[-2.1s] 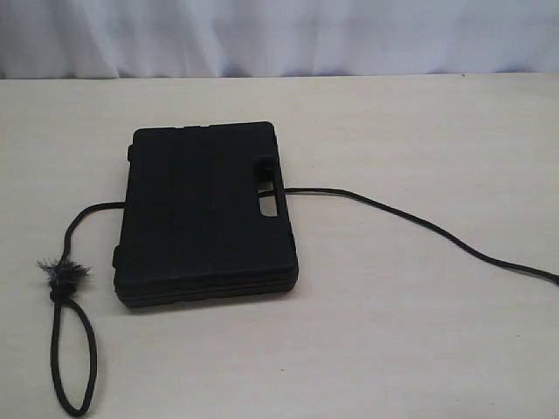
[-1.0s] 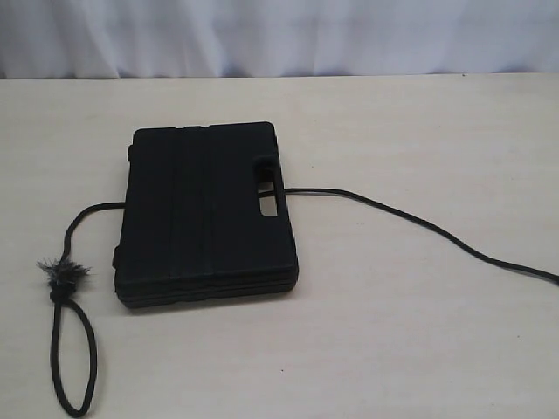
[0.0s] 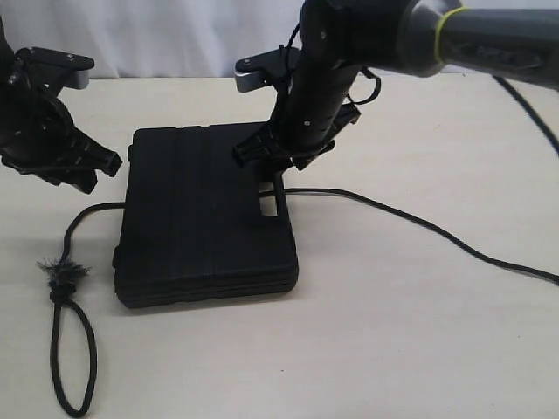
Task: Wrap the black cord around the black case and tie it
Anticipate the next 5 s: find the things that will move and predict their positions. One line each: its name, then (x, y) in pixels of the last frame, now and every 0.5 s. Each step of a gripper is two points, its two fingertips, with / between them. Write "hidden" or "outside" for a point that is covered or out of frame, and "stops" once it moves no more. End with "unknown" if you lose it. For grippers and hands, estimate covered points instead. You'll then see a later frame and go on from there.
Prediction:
black plastic case: (206, 214) (215, 206) (225, 198) (234, 190) (242, 185) (250, 180) (248, 180) (237, 185) (232, 185) stops
black cord with loop: (245, 248) (246, 248) (248, 249) (250, 250) stops
robot's left gripper: (66, 181)/(95, 190) (75, 162)/(107, 171) (82, 144)/(114, 153) (79, 153)/(111, 162) (92, 155)/(123, 162) (154, 148)/(179, 155) (169, 149)/(192, 158) (161, 160)/(183, 171) (156, 162)/(177, 175) (111, 130)/(136, 141) (103, 132)/(129, 142)
robot's right gripper: (267, 177)/(294, 166) (266, 210)/(294, 200) (274, 208)/(285, 205) (272, 143)/(288, 139) (273, 107)/(292, 104) (266, 102)/(286, 99) (220, 118)/(244, 112) (198, 123)/(235, 116) (200, 91)/(239, 83) (298, 99)/(336, 81) (326, 187)/(365, 178)

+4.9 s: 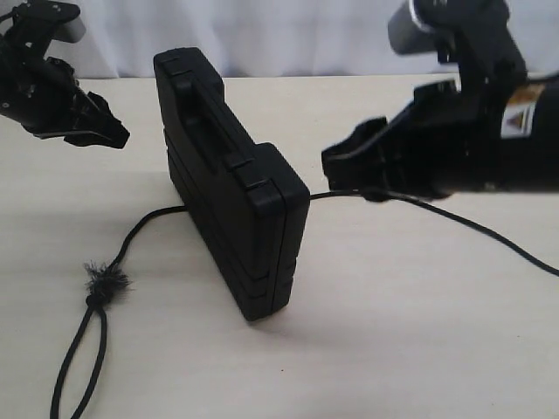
black plastic case: (231, 185) (231, 185) (231, 185) (231, 185) (231, 185) (231, 185) (231, 185) (231, 185) (231, 184) (231, 180) (252, 173)
robot's right gripper: (323, 168)/(363, 159) (321, 123)/(361, 116) (321, 99)/(364, 93) (331, 167)/(405, 129) (290, 285)/(353, 207) (289, 337)/(351, 254) (248, 291)/(319, 230) (250, 283)/(322, 237) (232, 258)/(307, 217) (221, 234)/(276, 208) (245, 187)/(302, 169)

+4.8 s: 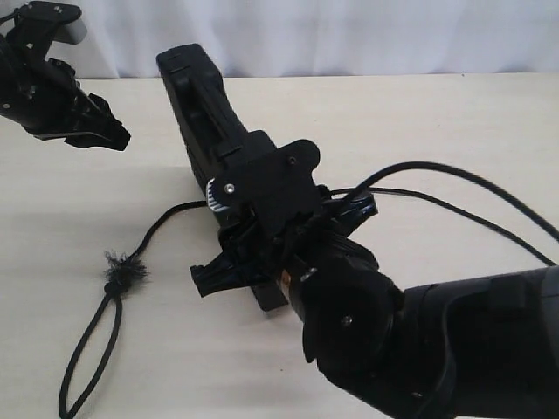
black plastic case: (234, 176) (279, 169) (325, 161) (357, 154) stops
black cord with loop: (259, 246) (259, 247) (259, 247) (259, 247) (259, 247) (259, 247) (259, 247) (274, 240) (301, 206) (320, 176) (322, 174)
robot's left gripper: (104, 134)/(129, 144) (103, 132)/(129, 142) (103, 132)/(129, 142) (102, 132)/(125, 147) (145, 184)/(133, 218) (134, 244)/(101, 264) (141, 269)/(106, 278) (148, 286)/(128, 290) (182, 166)/(182, 170) (185, 156)/(186, 159) (197, 168)/(199, 170)
robot's right gripper: (228, 222)/(282, 199) (307, 177)/(362, 163) (318, 174)/(373, 162) (343, 177)/(397, 165) (350, 182)/(403, 173) (350, 183)/(402, 173) stops

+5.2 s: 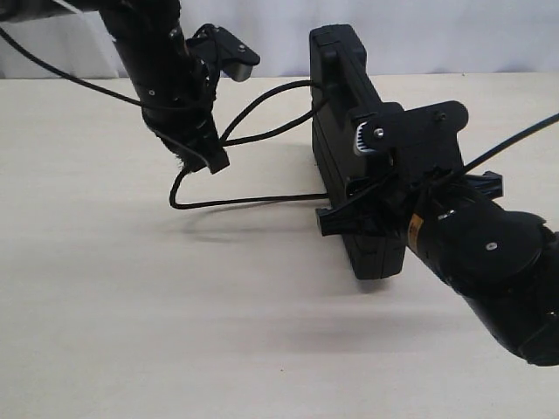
black plastic case: (358, 153) (358, 153) (357, 153) (354, 154) (349, 157) (345, 158) (341, 160) (339, 160) (337, 160) (334, 162) (325, 168)
black cord with loop: (323, 173) (329, 173) (338, 170) (359, 167) (362, 163) stops
robot's left gripper: (201, 165)/(203, 167) (232, 177)/(234, 179) (242, 163)/(243, 166) (296, 145)/(298, 147) (290, 137)/(292, 139) (293, 131)/(294, 133) (293, 129)/(295, 131) (294, 127)/(296, 129) (295, 125)/(297, 128) (295, 125)/(297, 127) (282, 116)/(299, 142)
robot's right gripper: (347, 185)/(399, 175) (347, 186)/(399, 175) (346, 186)/(397, 175) (344, 196)/(395, 181) (341, 205)/(390, 185) (336, 209)/(388, 187) (318, 214)/(389, 180) (331, 188)/(410, 155) (410, 46)/(482, 33) (386, 84)/(433, 70) (399, 79)/(402, 78)

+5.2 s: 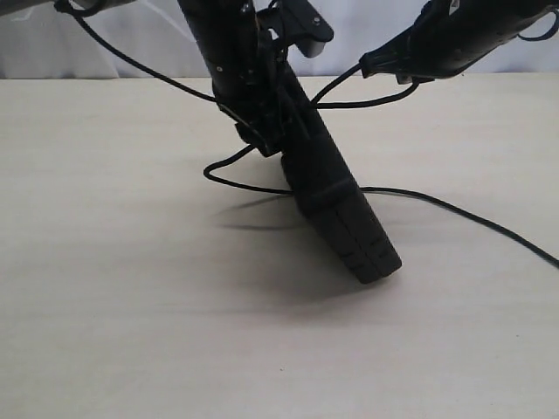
black plastic case: (321, 171) (273, 221) stops
black cord with loop: (361, 161) (354, 172) (355, 174) (355, 174) (355, 174) (355, 173) (355, 174) (355, 178) (356, 186) (358, 191) (356, 193)
robot's left gripper: (260, 119)/(279, 153) (199, 85)/(214, 126) (290, 113)/(304, 147) (332, 120)/(339, 160) (323, 130)/(335, 166) (333, 146)/(336, 155) (336, 152)/(339, 161) (335, 159)/(337, 168) (324, 179)/(324, 188) (330, 197)/(328, 207) (334, 201)/(331, 211)
robot's right gripper: (398, 79)/(401, 78) (395, 80)/(398, 79) (398, 88)/(402, 87) (398, 87)/(401, 86) (398, 87)/(401, 86) (386, 87)/(412, 82) outside outside (552, 258)/outside (501, 246)/(522, 231) (440, 144)/(443, 145)

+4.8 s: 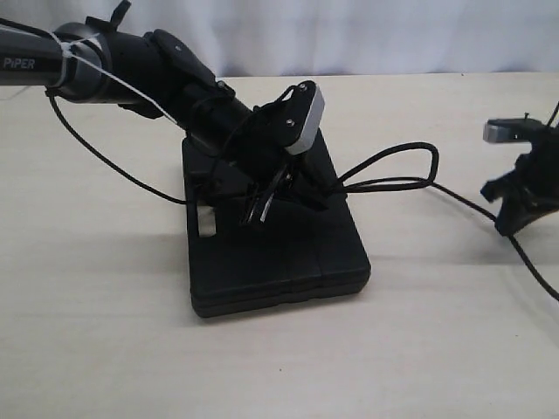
black plastic case: (273, 221) (275, 226) (284, 230) (291, 234) (297, 237) stops
black cord with loop: (359, 194) (351, 193) (356, 197) (357, 193) (358, 192) (354, 197) (350, 202) stops
robot's left gripper: (332, 198)/(329, 208) (343, 219)/(338, 230) (363, 207)/(356, 216) (369, 188)/(361, 196) (371, 165)/(364, 174) (371, 164)/(364, 172) (358, 151)/(352, 160) stops
robot's right gripper: (500, 233)/(503, 233) (444, 142)/(447, 145) (448, 134)/(451, 136) (441, 123)/(443, 125) (438, 133)/(440, 136) (400, 155)/(403, 156) (418, 170)/(430, 172) (419, 158)/(451, 162) (405, 253)/(438, 268) (393, 239)/(410, 249) (372, 233)/(374, 234)

